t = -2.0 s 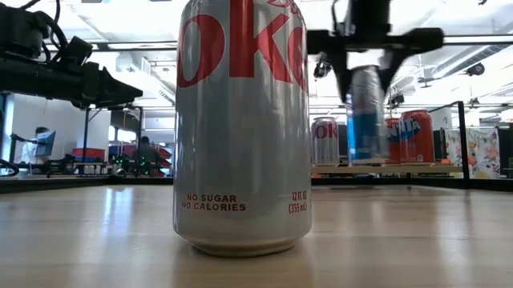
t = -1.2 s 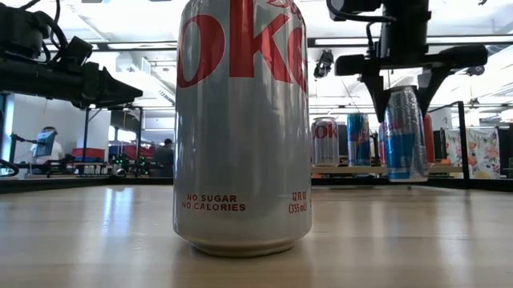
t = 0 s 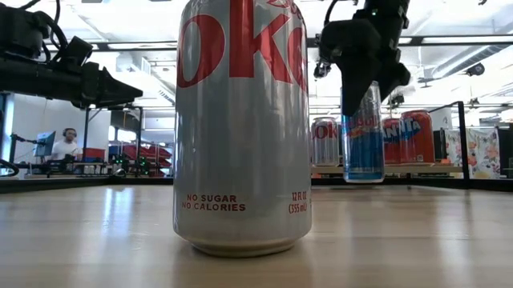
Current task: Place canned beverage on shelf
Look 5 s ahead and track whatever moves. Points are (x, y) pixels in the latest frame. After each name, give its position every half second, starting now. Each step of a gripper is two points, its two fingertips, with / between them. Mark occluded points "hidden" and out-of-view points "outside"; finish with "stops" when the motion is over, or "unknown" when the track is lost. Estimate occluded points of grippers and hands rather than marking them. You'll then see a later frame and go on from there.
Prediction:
blue and silver Red Bull can: (362, 132) (360, 135) (357, 138) (355, 141) (353, 140) (354, 141) (354, 139) (352, 144) (352, 146) (358, 147) (359, 147)
robot's right gripper: (336, 121)/(350, 126) (335, 125)/(347, 131) (332, 128)/(345, 135) (330, 127)/(343, 135) (328, 127)/(342, 135) (328, 126)/(339, 134) (333, 123)/(333, 131) (334, 123)/(332, 131) (328, 121)/(334, 133) (327, 111)/(371, 126) (316, 113)/(374, 125)

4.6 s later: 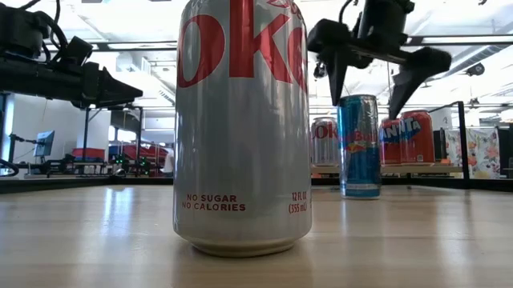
blue and silver Red Bull can: (359, 147) (359, 147) (356, 147) (356, 147) (354, 147) (351, 148) (353, 117) (351, 104) (339, 114) (330, 127) (323, 145)
robot's right gripper: (326, 112)/(376, 126) (314, 122)/(372, 133) (302, 145)/(355, 151) (308, 157)/(361, 158) (308, 155)/(359, 159) (322, 155)/(352, 157) (323, 133)/(352, 134) (328, 113)/(354, 114) (316, 120)/(339, 121) (308, 130)/(334, 129) (299, 152)/(326, 152)

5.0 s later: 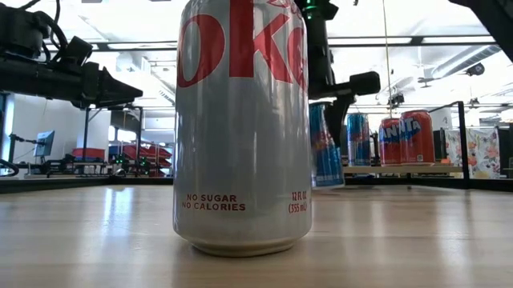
blue and silver Red Bull can: (323, 145) (315, 146) (302, 150) (302, 150) (302, 150) (303, 150) (306, 150) (319, 146) (335, 137) (352, 124) (374, 116)
robot's right gripper: (299, 152)/(326, 152) (292, 150)/(322, 151) (278, 146)/(310, 150) (278, 141)/(311, 145) (280, 120)/(314, 126) (283, 143)/(316, 146) (284, 152)/(315, 155) (293, 155)/(317, 157) (302, 139)/(327, 139) (321, 128)/(344, 128) (354, 120)/(375, 119)

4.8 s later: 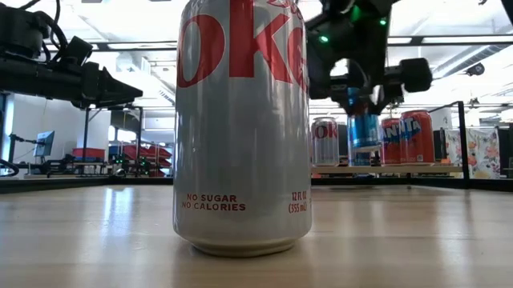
blue and silver Red Bull can: (363, 117) (378, 120) (378, 127) (376, 130) (374, 132) (373, 134) stops
robot's right gripper: (343, 120)/(365, 120) (357, 124)/(378, 123) (358, 131)/(379, 131) (357, 132)/(379, 133) (355, 134)/(378, 136) (355, 138)/(378, 139) (354, 139)/(376, 141) (347, 140)/(369, 139) (350, 143)/(372, 141) stops

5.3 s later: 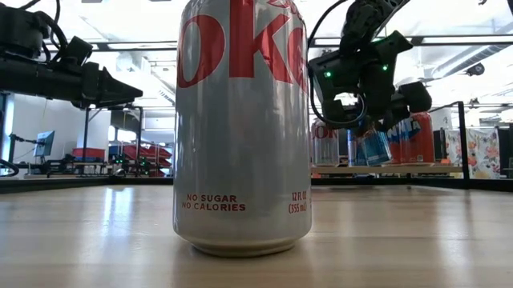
robot's right gripper: (352, 139)/(374, 136) (349, 139)/(372, 138) (347, 139)/(371, 139) (343, 140)/(366, 137) (344, 140)/(367, 137) (349, 141)/(373, 137) (344, 141)/(377, 137) (346, 146)/(381, 138) (345, 126)/(383, 119) (346, 117)/(385, 110) (349, 121)/(381, 115)

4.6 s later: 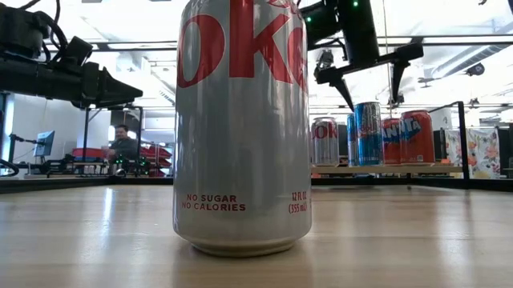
robot's right gripper: (347, 117)/(385, 111) (348, 121)/(380, 116) (347, 121)/(379, 116) (344, 120)/(375, 117) (347, 118)/(376, 115) (347, 122)/(376, 120) (350, 122)/(371, 121) (349, 123)/(370, 120) (347, 123)/(368, 120) (346, 119)/(368, 116) (338, 120)/(359, 118)

